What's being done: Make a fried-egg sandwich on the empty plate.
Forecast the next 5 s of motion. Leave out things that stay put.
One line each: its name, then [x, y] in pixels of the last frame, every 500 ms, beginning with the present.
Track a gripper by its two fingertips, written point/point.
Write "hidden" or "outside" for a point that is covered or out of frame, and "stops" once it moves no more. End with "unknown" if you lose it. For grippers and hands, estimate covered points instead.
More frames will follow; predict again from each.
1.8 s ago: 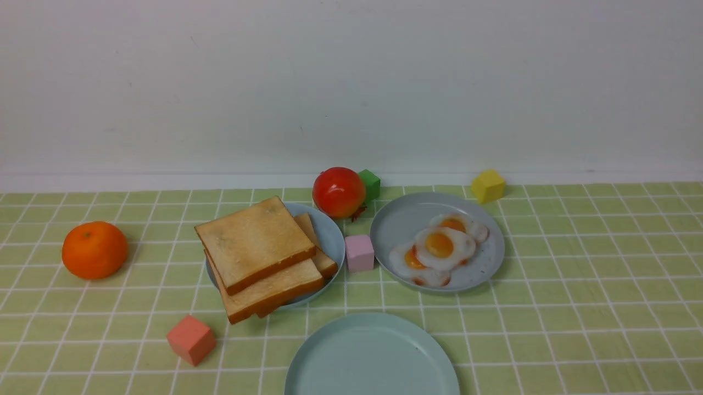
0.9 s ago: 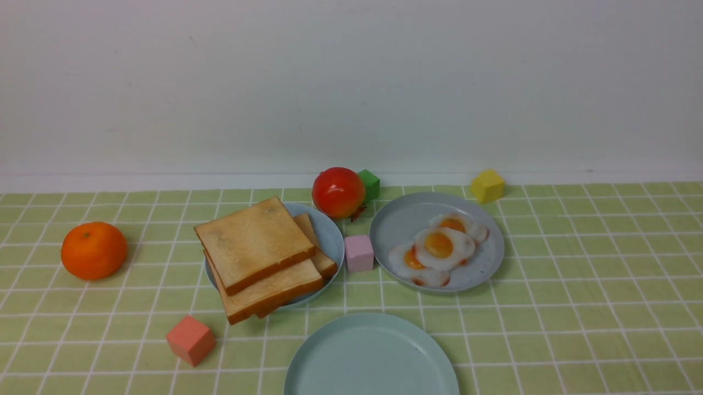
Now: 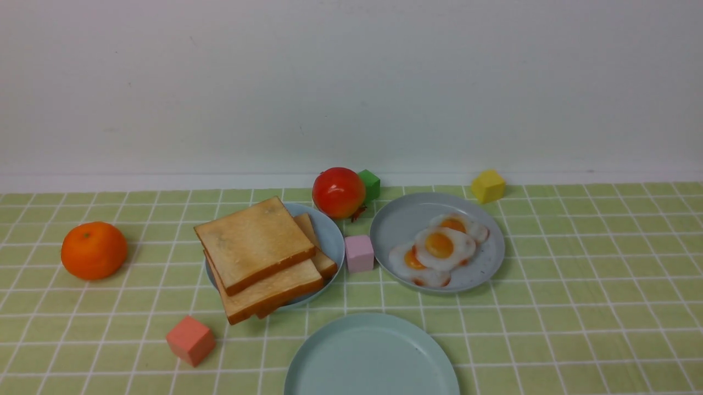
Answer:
toast slice: [255, 244] [255, 244] [255, 244] [255, 244] [255, 244] [255, 244] [255, 244] [255, 244] [255, 244] [260, 244] [326, 252]
robot's left gripper: outside outside outside outside [62, 268]/[87, 249] [184, 247]/[204, 232] [202, 253]/[225, 237] [207, 250]/[229, 234] [211, 259]/[232, 242] [219, 254]/[223, 252] [275, 243]/[278, 242]
robot's right gripper: outside outside outside outside outside [654, 265]/[678, 268] stops

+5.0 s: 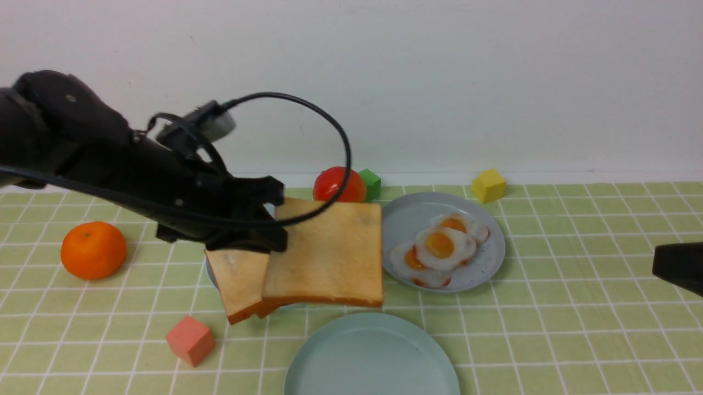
toast slice: [326, 252] [345, 304] [363, 355] [370, 375] stops
fried egg: [444, 247] [444, 247] [444, 247] [444, 247] [444, 247] [444, 247] [440, 245] [415, 237] [380, 315] [371, 368] [375, 368]
robot's left gripper: [275, 243]/[278, 242] [334, 364]/[338, 363] [282, 330]/[329, 327] [286, 252]/[299, 257] [311, 261]/[311, 261] [311, 261]/[311, 261] [311, 261]/[311, 261] [209, 308]/[210, 308] [135, 389]/[135, 390] outside [198, 340]/[203, 340]
robot's right gripper: [657, 262]/[681, 264] [668, 266]/[693, 266] [642, 270]/[672, 272] [507, 235]/[537, 252] [463, 238]/[487, 258] [460, 230]/[479, 252] [462, 243]/[468, 250] [451, 214]/[454, 218] [384, 326]/[390, 327] [387, 339]/[410, 340] [481, 254]/[525, 236]

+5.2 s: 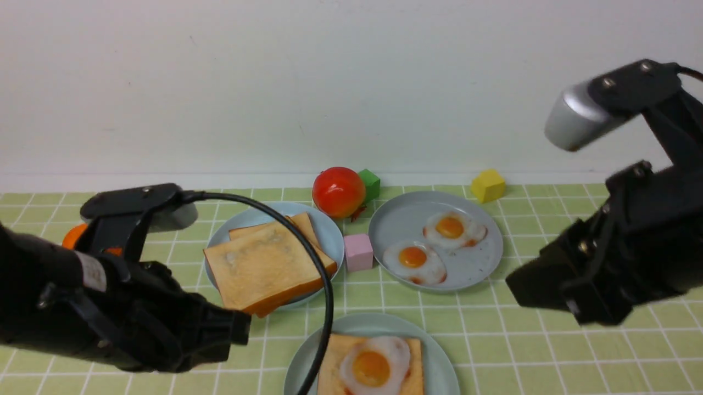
toast slice: [264, 268] [264, 268] [264, 268] [272, 257] [301, 267] [358, 333] [380, 359] stops
robot's left gripper: [219, 347]/[222, 347] [196, 282]/[200, 279] [197, 290]/[224, 265] [230, 279]/[236, 274] [291, 291]/[298, 289] [336, 360]/[345, 358] [314, 374]/[348, 371] [188, 352]/[220, 363] outside outside outside
robot's right gripper: [516, 285]/[547, 259] [567, 348]/[567, 348] [567, 343]/[567, 343] [560, 336]/[562, 334] [562, 366]/[565, 362] outside outside outside outside stops

